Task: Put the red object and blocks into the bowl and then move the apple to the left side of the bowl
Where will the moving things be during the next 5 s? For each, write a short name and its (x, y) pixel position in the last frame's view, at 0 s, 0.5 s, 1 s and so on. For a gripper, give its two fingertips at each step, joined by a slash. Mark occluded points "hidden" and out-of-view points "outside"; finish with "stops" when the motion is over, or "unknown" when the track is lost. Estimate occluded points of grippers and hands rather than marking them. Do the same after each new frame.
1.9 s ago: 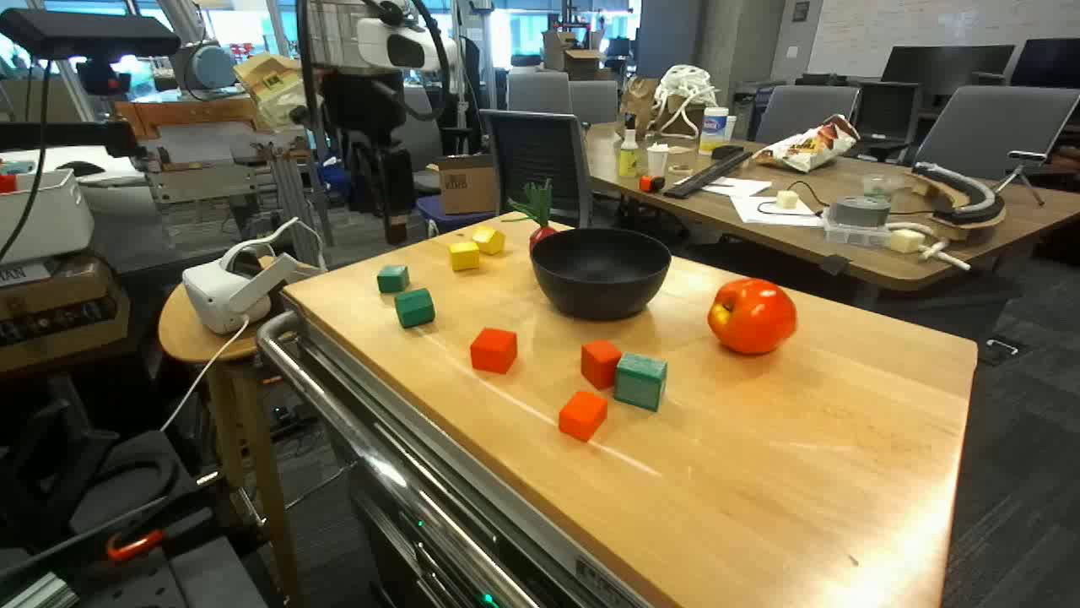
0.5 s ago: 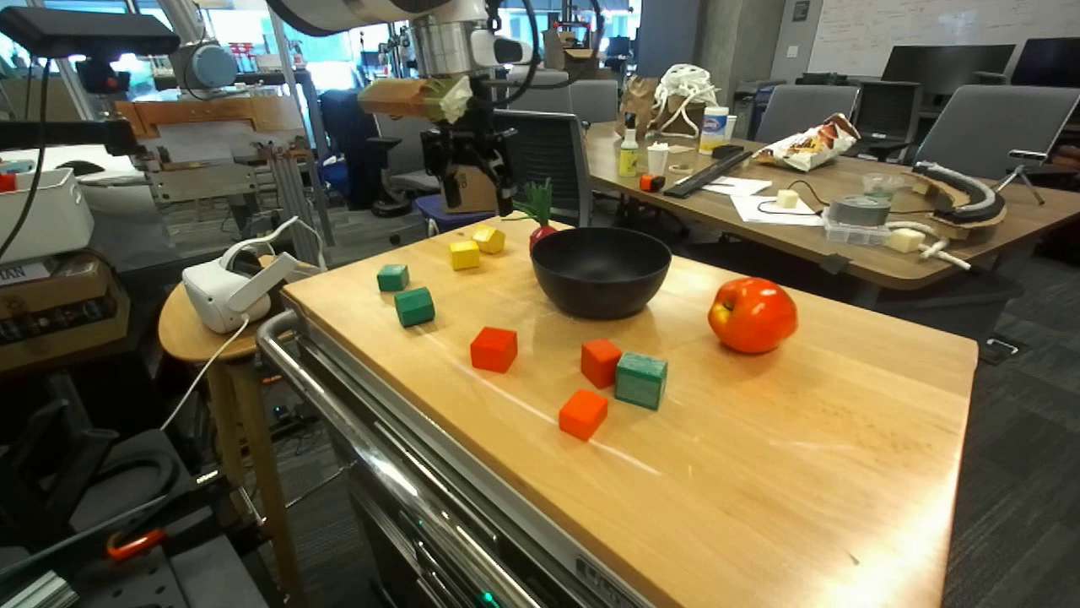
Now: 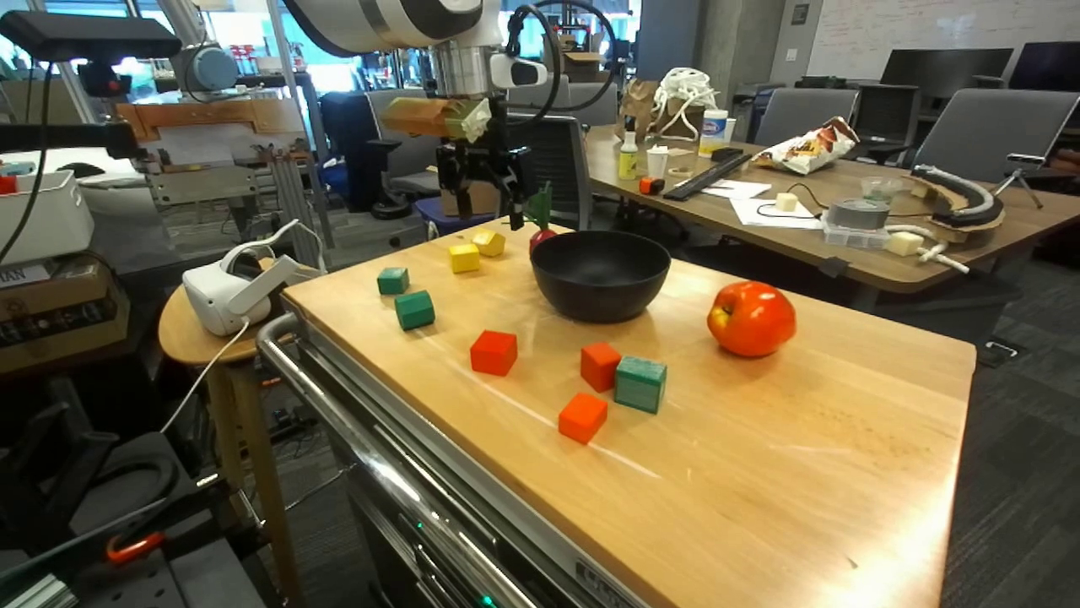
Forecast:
red toy radish with green leaves: (545, 236) (545, 236) (545, 236) (545, 236) (549, 234) (588, 178) (623, 164) (595, 249) (586, 267) stops
gripper: (516, 227)/(469, 219) (526, 213)/(478, 210) (547, 207)/(499, 216) (554, 212)/(522, 225) (548, 217)/(543, 219) (589, 164)/(585, 166) (631, 138)/(627, 139) (604, 234)/(601, 234) (590, 220)/(569, 215) (511, 176)/(474, 163) (500, 212)/(461, 198)

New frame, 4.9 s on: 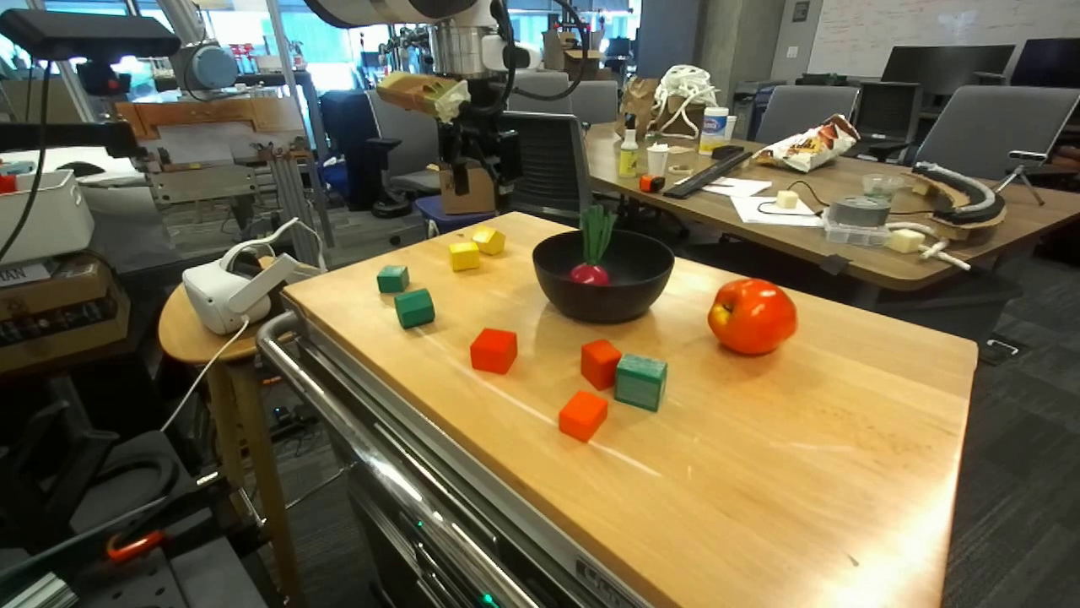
yellow block: (488, 240) (488, 240) (488, 240) (488, 240) (488, 240) (495, 233) (538, 189) (594, 174) (611, 229) (618, 256) (623, 272)
gripper: (502, 210)/(464, 196) (505, 209)/(453, 197) (508, 208)/(456, 196) (517, 210)/(470, 198) (504, 233)/(460, 221) (497, 246)/(474, 240) (550, 197)/(527, 196) (625, 163)/(598, 164) (614, 247)/(590, 242) (595, 235)/(557, 225) (492, 189)/(454, 168)

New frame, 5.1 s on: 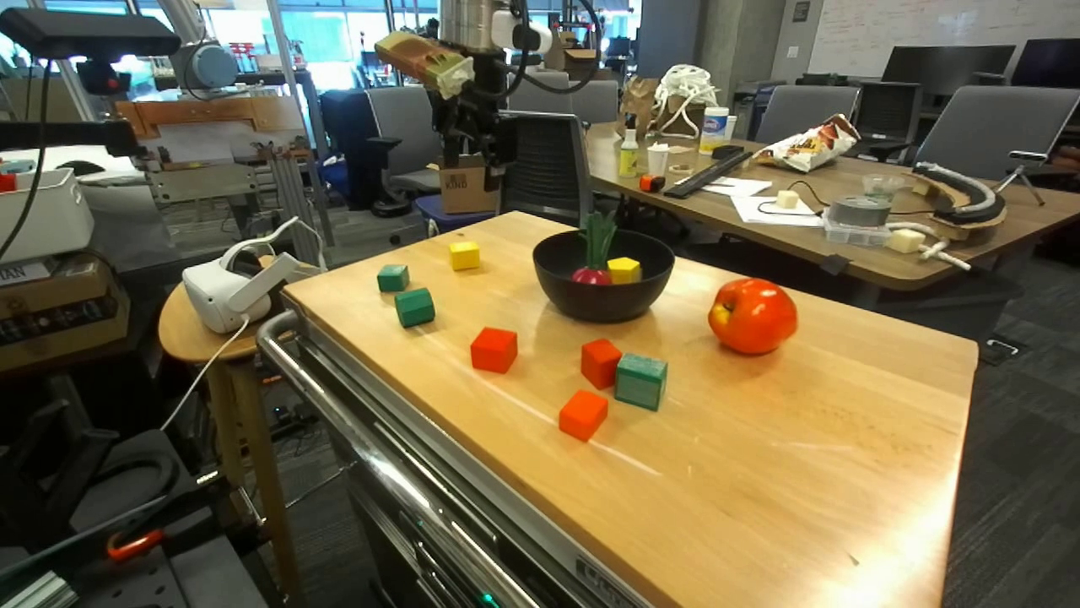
yellow block: (464, 255) (464, 255) (464, 255) (465, 255) (481, 248) (569, 196) (597, 224) (582, 276) stops
gripper: (490, 192)/(453, 170) (489, 220)/(452, 202) (476, 249)/(447, 230) (467, 262)/(448, 247) (469, 264)/(459, 255) (574, 187)/(558, 186) (593, 230)/(577, 226) (588, 242)/(558, 233) (502, 187)/(457, 175) (476, 199)/(428, 184) (430, 208)/(370, 195)

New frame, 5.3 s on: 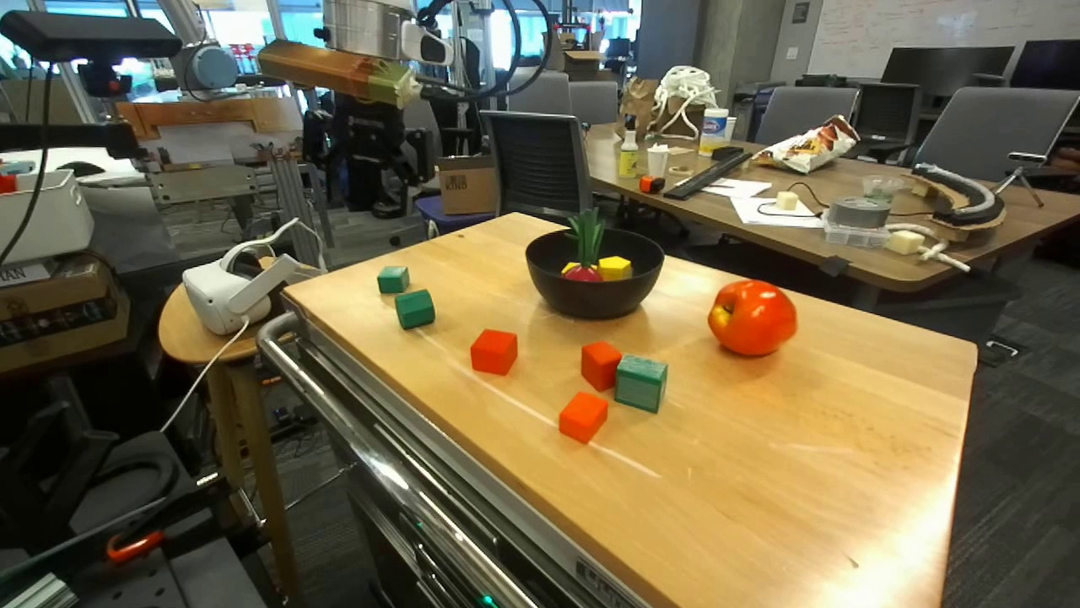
small teal block: (393, 279) (393, 279) (393, 279) (402, 280) (443, 255) (543, 196) (578, 217) (576, 246) (576, 250) stops
gripper: (405, 214)/(338, 202) (415, 233)/(348, 226) (422, 274)/(358, 268) (427, 292)/(386, 289) (443, 276)/(419, 276) (570, 193)/(543, 195) (600, 233)/(575, 233) (578, 237)/(537, 231) (493, 167)/(432, 158) (436, 183)/(376, 168) (426, 210)/(379, 204)

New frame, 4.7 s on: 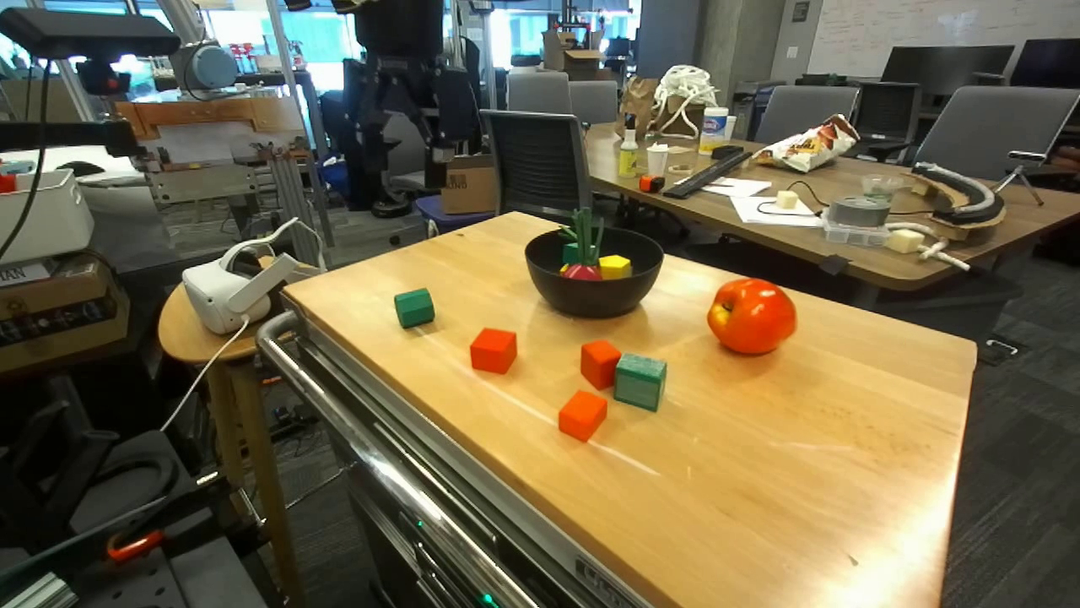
red toy radish with green leaves: (582, 269) (582, 269) (582, 269) (582, 269) (582, 269) (582, 269) (582, 269) (582, 269) (587, 270) (599, 273) (611, 276)
dark green block: (413, 307) (413, 307) (413, 307) (413, 307) (413, 307) (415, 306) (424, 300) (475, 237) (540, 179) (554, 224) (568, 270)
gripper: (436, 188)/(378, 174) (378, 249)/(350, 242) (364, 272)/(343, 261) (386, 257)/(366, 235) (389, 257)/(369, 234) (393, 310)/(374, 284) (403, 319)/(394, 305) (450, 269)/(439, 257) (557, 177)/(541, 172) (587, 255)/(569, 249) (565, 196)/(526, 186)

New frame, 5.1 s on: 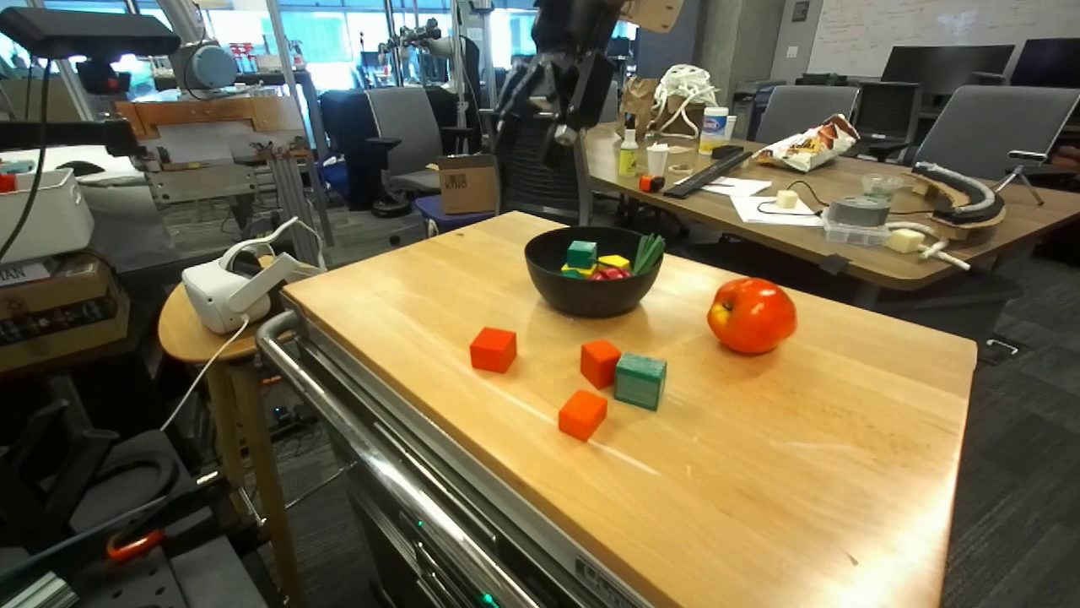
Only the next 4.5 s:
gripper: (547, 170)/(502, 162) (554, 157)/(482, 146) (561, 167)/(491, 157) (548, 183)/(476, 170) (538, 232)/(457, 217) (526, 255)/(453, 238) (517, 312)/(449, 291) (533, 328)/(460, 308) (494, 365)/(434, 335) (506, 363)/(451, 335)

